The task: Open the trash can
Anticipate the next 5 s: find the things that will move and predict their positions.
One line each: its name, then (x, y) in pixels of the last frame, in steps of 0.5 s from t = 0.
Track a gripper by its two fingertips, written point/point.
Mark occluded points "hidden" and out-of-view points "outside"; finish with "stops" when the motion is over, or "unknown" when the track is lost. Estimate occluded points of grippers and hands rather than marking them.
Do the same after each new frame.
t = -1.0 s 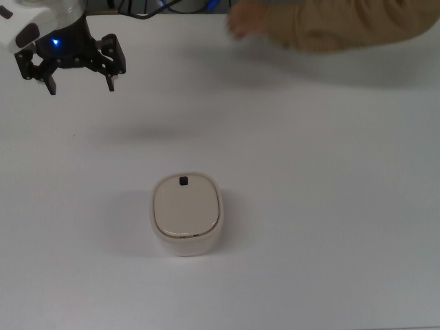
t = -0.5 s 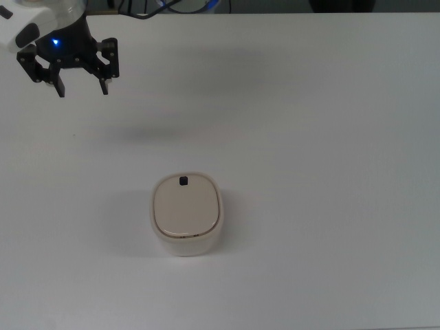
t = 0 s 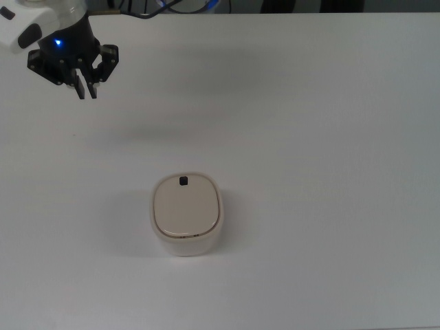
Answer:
cream trash can lid: (186, 206) (186, 206) (186, 206) (186, 206) (186, 206) (187, 219) stops
gripper: (83, 97)/(96, 96) (119, 114)/(119, 114) (160, 171)/(161, 171) (184, 194)/(185, 194) (184, 195)/(184, 195) (137, 146)/(139, 146) (74, 81)/(106, 78) (59, 82)/(113, 77) (44, 79)/(98, 72) (41, 76)/(95, 71) (36, 73)/(89, 69)

